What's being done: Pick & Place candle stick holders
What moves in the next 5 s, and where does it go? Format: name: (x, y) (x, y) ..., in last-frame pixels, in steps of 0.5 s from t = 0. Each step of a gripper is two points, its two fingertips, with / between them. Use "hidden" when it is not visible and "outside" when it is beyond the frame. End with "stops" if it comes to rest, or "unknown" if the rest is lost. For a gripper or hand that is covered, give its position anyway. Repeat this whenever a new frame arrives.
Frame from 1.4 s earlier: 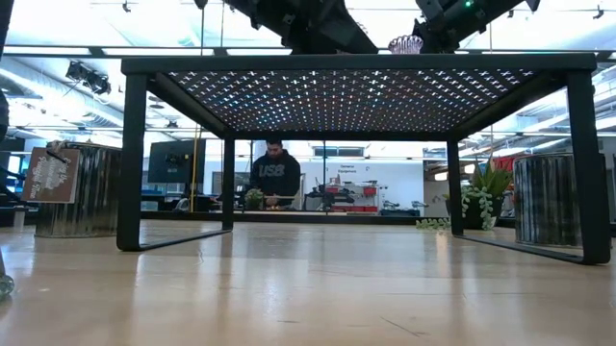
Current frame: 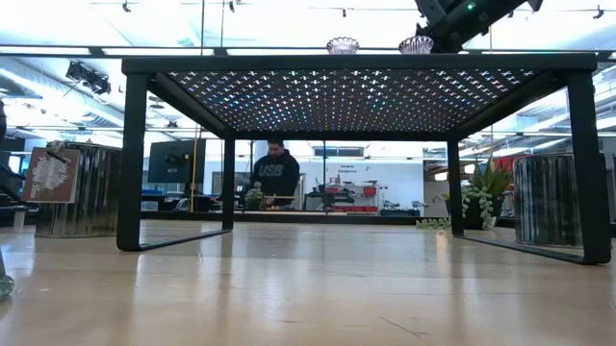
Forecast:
robot's left gripper: outside (179, 54)/(181, 46) (107, 91)/(112, 89) (75, 125)/(76, 117) (69, 130)/(63, 116) (51, 130)/(33, 108) (50, 133)/(26, 106) (60, 137)/(50, 112) (69, 143)/(67, 121) (81, 148)/(83, 126) (97, 149)/(103, 128)

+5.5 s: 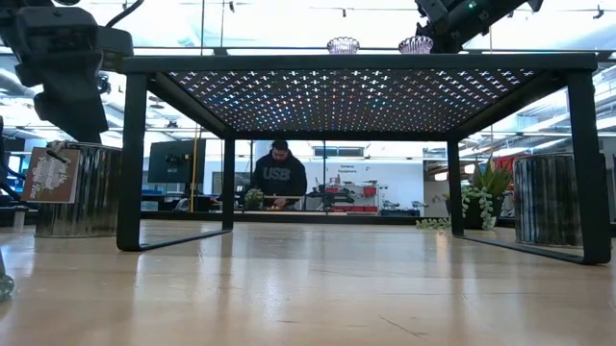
silver ribbed candle holder with tag: (81, 189) (80, 189) (79, 189) (79, 189) (79, 189) (79, 189) (79, 189) (86, 190) (93, 191) (100, 191) (124, 193)
robot's left gripper: (100, 149)/(104, 129) (99, 149)/(99, 121) (103, 147)/(100, 111) (110, 125)/(95, 79) (93, 129)/(76, 101) (68, 131)/(43, 104) (51, 189)/(11, 167) (77, 188)/(40, 170) (96, 172)/(70, 155) (105, 174)/(89, 162) (121, 173)/(118, 165)

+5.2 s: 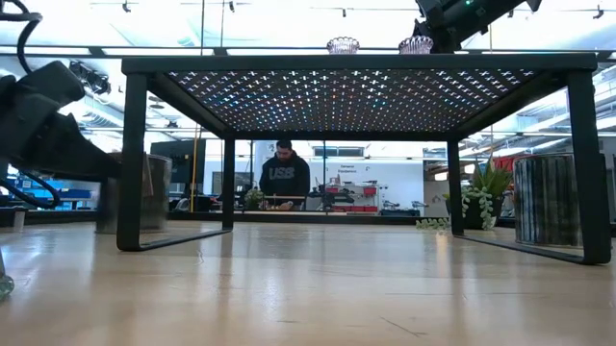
silver ribbed candle holder with tag: (134, 193) (162, 194) (166, 194) (166, 194) (168, 194) (174, 195) (186, 196) (198, 197) (213, 197) (227, 198) (230, 198)
robot's left gripper: (125, 178)/(127, 172) (132, 176)/(133, 175) (129, 181)/(128, 179) (133, 176)/(134, 171) (138, 181)/(150, 174) (159, 176)/(168, 175) (180, 169)/(190, 168) (194, 169)/(204, 166) (198, 171)/(209, 168) (201, 171)/(204, 171) (201, 160)/(204, 160)
robot's right gripper: (390, 67)/(390, 68) (390, 67)/(390, 68) (390, 67)/(390, 68) (384, 78)/(385, 79) (379, 70)/(379, 71) stops

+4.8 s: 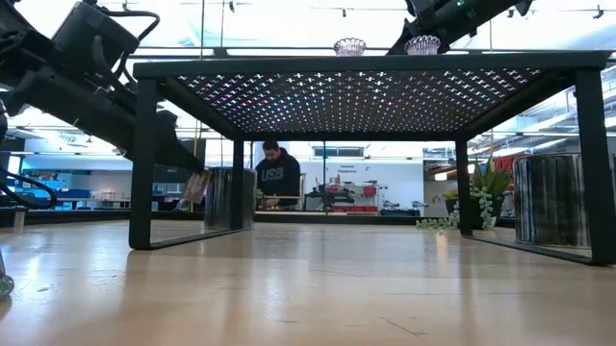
silver ribbed candle holder with tag: (230, 198) (230, 198) (230, 198) (230, 198) (230, 198) (230, 198) (224, 198) (208, 197) (197, 169) (201, 69) (198, 14)
robot's left gripper: (199, 166)/(202, 166) (216, 117)/(220, 116) (222, 102)/(226, 100) (220, 137)/(233, 129) (218, 165)/(232, 158) (213, 173)/(225, 168) (211, 182)/(221, 178) (196, 174)/(196, 174) (199, 151)/(199, 151) (209, 57)/(209, 57) outside

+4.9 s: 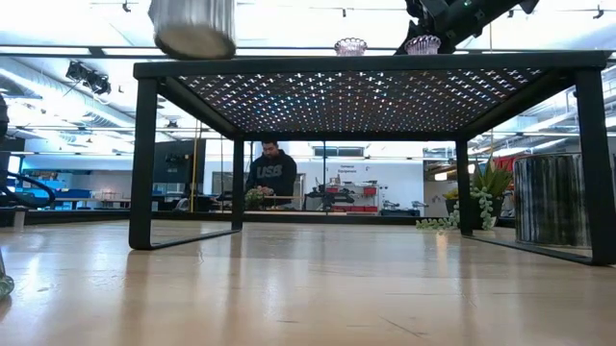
silver ribbed candle holder with tag: (193, 14) (218, 14) (242, 15) (253, 27) (255, 35) stops
robot's left gripper: (198, 1)/(198, 1) (218, 2)/(218, 2) (250, 3)/(250, 3) (255, 18)/(255, 18) (257, 19)/(258, 14) (261, 12)/(262, 7) outside outside outside outside outside
robot's right gripper: (382, 70)/(383, 71) (381, 69)/(382, 70) (382, 70)/(382, 71) (382, 70)/(383, 71) (383, 72)/(383, 73) (384, 73)/(384, 74) (389, 80)/(390, 81) (393, 50)/(394, 51) (400, 38)/(400, 39) stops

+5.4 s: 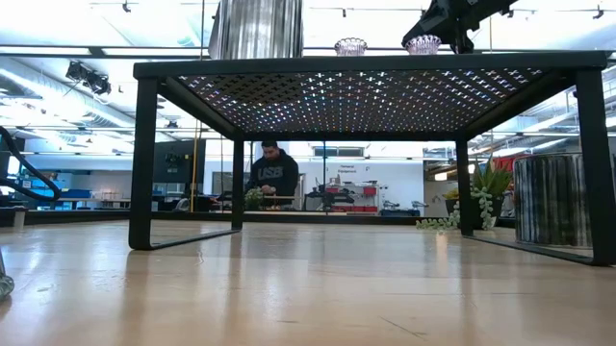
clear ribbed glass candlestick holder: (4, 277) (9, 240) (13, 204) (21, 184) (29, 177) (32, 167) hidden hidden hidden hidden (219, 13)
robot's left gripper: outside outside (19, 109)/outside (49, 116)/outside (72, 117)/outside (62, 105)/outside (19, 32)/outside outside outside outside (244, 7)/outside

